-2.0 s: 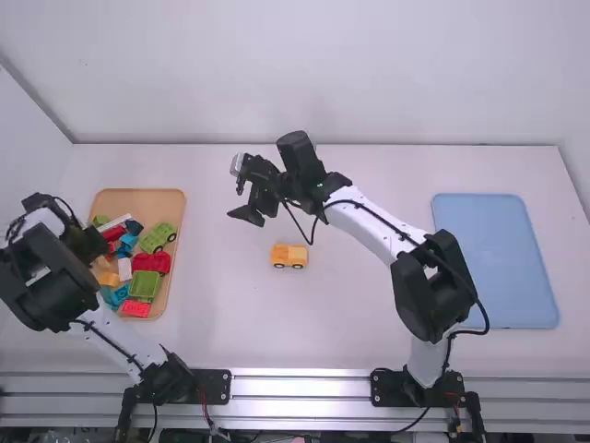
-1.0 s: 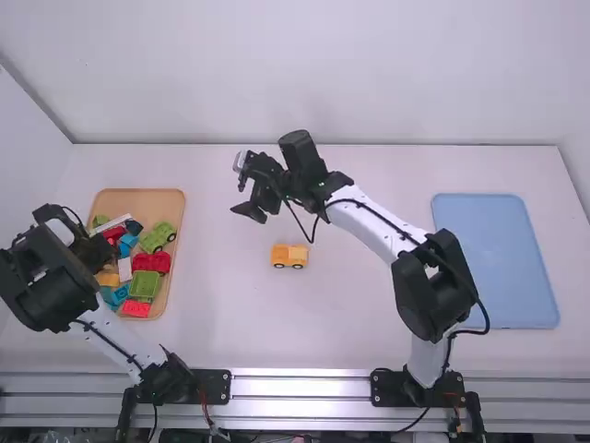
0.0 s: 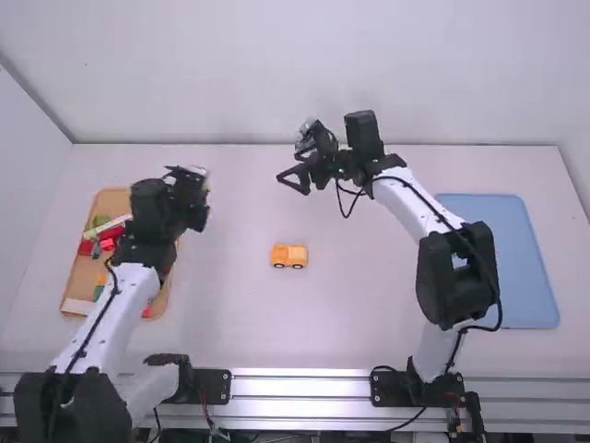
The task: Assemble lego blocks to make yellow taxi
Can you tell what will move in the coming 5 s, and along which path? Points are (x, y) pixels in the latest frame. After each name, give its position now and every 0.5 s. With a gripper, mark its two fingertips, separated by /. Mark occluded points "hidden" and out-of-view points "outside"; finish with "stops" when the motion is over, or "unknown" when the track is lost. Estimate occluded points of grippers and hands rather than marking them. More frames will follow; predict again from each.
small yellow lego block: (206, 190) hidden hidden hidden hidden hidden (292, 207) (288, 211) (285, 213) (279, 223) (263, 248)
robot's left gripper: (197, 188)/(205, 191) (270, 196)/(275, 202) (275, 194)/(280, 200) (281, 196)/(285, 202) (281, 195)/(285, 202) (273, 190)/(297, 218) (277, 198)/(285, 229) (281, 206)/(285, 236) (283, 212)/(286, 225) (282, 216)/(284, 223) (254, 249)/(256, 257)
robot's right gripper: (277, 178)/(293, 157) (282, 199)/(291, 185) (279, 200)/(289, 189) (276, 201)/(286, 191) (278, 198)/(283, 193) (281, 198)/(286, 193) (290, 207)/(291, 199) (284, 214)/(283, 204) (283, 215)/(283, 205) (283, 221)/(281, 187) (301, 198)/(311, 168)

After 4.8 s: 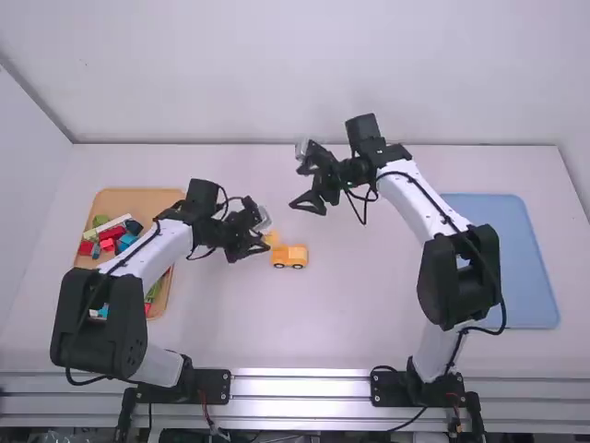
small yellow lego block: (271, 239) (251, 262) (251, 258) (250, 255) (250, 255) (250, 255) (249, 253) (247, 247) (265, 246) (271, 248) (275, 248)
robot's left gripper: (264, 240)/(267, 247) (244, 258)/(245, 267) (247, 254)/(246, 263) (251, 236)/(250, 269) (243, 234)/(249, 266) (249, 241)/(254, 271) (252, 253)/(253, 262) (249, 245)/(249, 255) (267, 243)/(267, 253) (270, 244)/(269, 254) (276, 244)/(275, 254)
robot's right gripper: (291, 204)/(298, 172) (306, 196)/(317, 168) (306, 197)/(317, 169) (303, 198)/(314, 169) (306, 196)/(317, 166) (307, 196)/(318, 167) (307, 196)/(318, 167) (315, 200)/(323, 168) (310, 238)/(319, 205) (296, 268)/(299, 233) (290, 269)/(295, 237)

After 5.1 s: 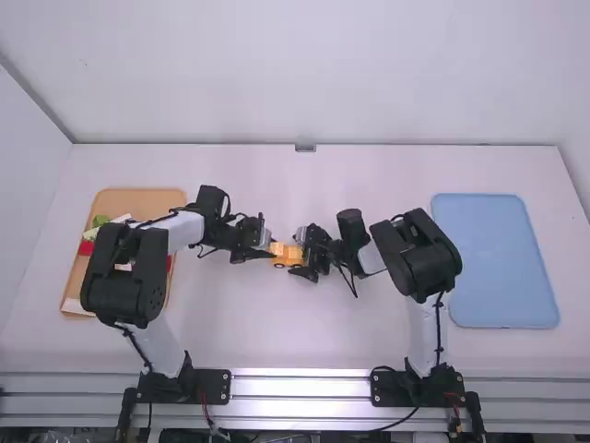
robot's left gripper: (276, 245)/(275, 255) (279, 247)/(279, 257) (282, 246)/(281, 256) (278, 245)/(278, 255) (281, 246)/(281, 255) (282, 242)/(281, 260) (274, 238)/(274, 249) (284, 248)/(284, 248) (283, 248)/(283, 248) (277, 244)/(277, 245) (216, 175)/(242, 201)
robot's right gripper: (289, 270)/(293, 237) (291, 264)/(295, 241) (291, 262)/(294, 243) (291, 262)/(293, 243) (291, 263)/(293, 243) (291, 263)/(293, 243) (291, 263)/(293, 243) (291, 263)/(293, 243) (291, 262)/(293, 243) (290, 262)/(293, 243) (301, 268)/(308, 236)

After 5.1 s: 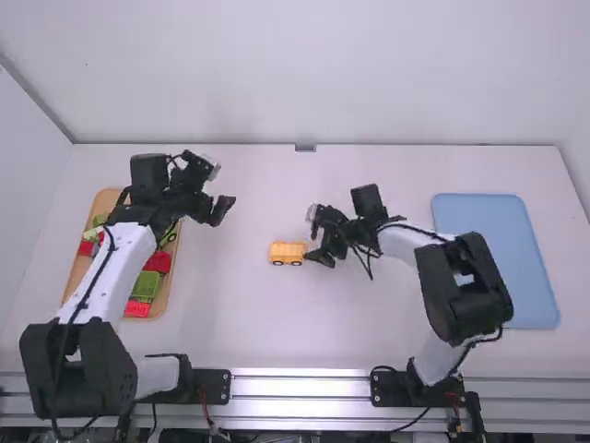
long yellow lego block: hidden hidden (108, 279) (108, 279) (108, 279) (108, 279) (107, 281) (117, 253) (194, 233) (246, 244) (249, 252)
robot's left gripper: (203, 179)/(234, 200) (106, 218)/(148, 203) (55, 272)/(88, 236) (58, 289)/(82, 252) (100, 275)/(110, 253) (103, 292)/(110, 270) (109, 285)/(111, 278) (98, 266)/(104, 256) (201, 218)/(209, 221) (243, 242)/(243, 251) (248, 245)/(247, 254)
robot's right gripper: (304, 256)/(311, 224) (279, 214)/(285, 176) (233, 218)/(242, 178) (234, 219)/(243, 178) (240, 215)/(250, 175) (241, 213)/(251, 174) (241, 213)/(251, 174) (247, 208)/(259, 169) (272, 194)/(287, 159) (298, 188)/(317, 158) (298, 189)/(316, 158)

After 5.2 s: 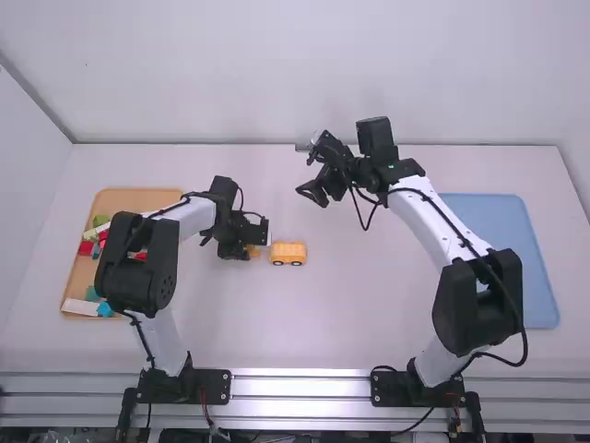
long yellow lego block: (249, 251) (249, 250) (249, 250) (249, 250) (249, 250) (249, 250) (251, 238) (256, 231) (267, 235) (276, 240) (282, 243)
robot's left gripper: (249, 241)/(247, 259) (261, 229)/(256, 262) (249, 225)/(256, 257) (243, 230)/(248, 262) (247, 238)/(248, 264) (248, 246)/(247, 257) (246, 240)/(245, 250) (260, 227)/(259, 237) (268, 236)/(267, 246) (272, 239)/(273, 249) (279, 240)/(279, 250)
robot's right gripper: (297, 189)/(315, 159) (297, 189)/(315, 158) (298, 188)/(316, 156) (298, 190)/(315, 158) (297, 190)/(313, 158) (297, 190)/(313, 158) (318, 210)/(330, 177) (306, 262)/(312, 226) (293, 267)/(296, 233) (286, 269)/(288, 242) (290, 263)/(291, 245)

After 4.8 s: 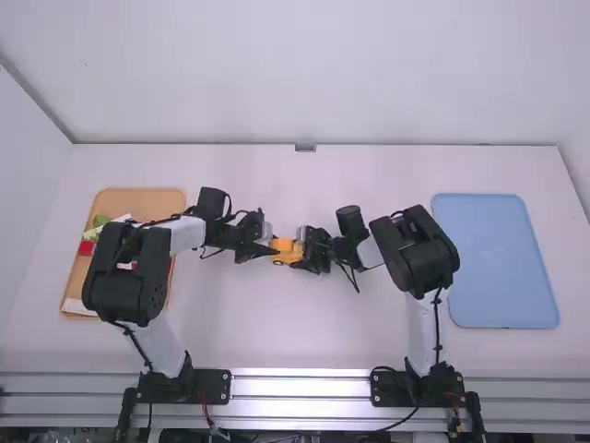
long yellow lego block: (281, 245) (282, 242) (283, 246) (284, 251) (284, 252) (284, 250) (287, 251) (289, 251) (289, 251) (292, 249) (298, 243)
robot's left gripper: (278, 241)/(279, 251) (281, 238)/(281, 247) (281, 243)/(281, 253) (281, 250)/(281, 259) (281, 246)/(282, 255) (281, 246)/(282, 256) (286, 248)/(286, 258) (286, 249)/(286, 259) (287, 249)/(287, 259) (287, 247)/(287, 259) (258, 212)/(263, 246)

